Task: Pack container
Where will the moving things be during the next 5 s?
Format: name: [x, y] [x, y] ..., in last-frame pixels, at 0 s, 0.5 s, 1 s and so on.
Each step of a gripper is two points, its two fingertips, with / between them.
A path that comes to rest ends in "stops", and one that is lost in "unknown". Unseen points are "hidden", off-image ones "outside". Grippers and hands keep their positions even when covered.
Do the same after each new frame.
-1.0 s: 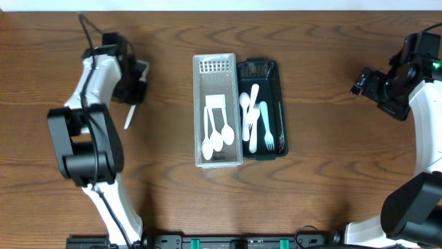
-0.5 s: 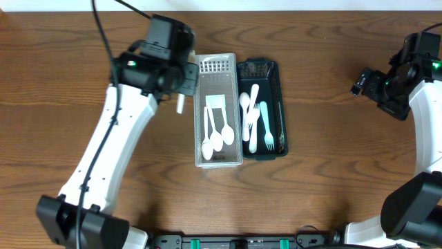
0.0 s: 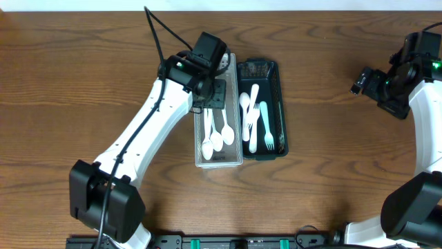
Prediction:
white plastic spoon: [210, 105] [211, 110] [213, 114] [214, 119] stops
robot's left gripper: [198, 98]/[218, 99] [144, 80]/[174, 75] [77, 129]/[127, 123] [73, 143]/[124, 137] [70, 144]/[122, 137] [37, 159]/[88, 139] [80, 165]/[117, 147] [91, 169]/[126, 152] [96, 171]/[129, 155] stops
robot's right gripper: [354, 88]/[385, 106] [346, 71]/[379, 77] [360, 78]/[404, 73] [364, 89]/[413, 82] [363, 89]/[412, 82] [363, 89]/[412, 82] [363, 89]/[412, 82] [363, 89]/[412, 82] [363, 89]/[412, 82] [363, 89]/[412, 82] [360, 99]/[409, 91]

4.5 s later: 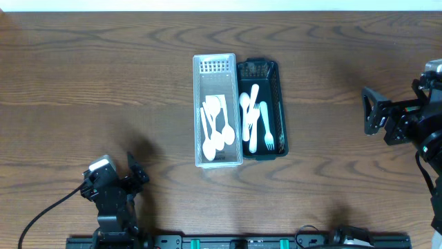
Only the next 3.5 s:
robot's right gripper: [363, 89]/[412, 82] [360, 99]/[409, 91] [312, 140]/[349, 122] [302, 163]/[335, 148] stops

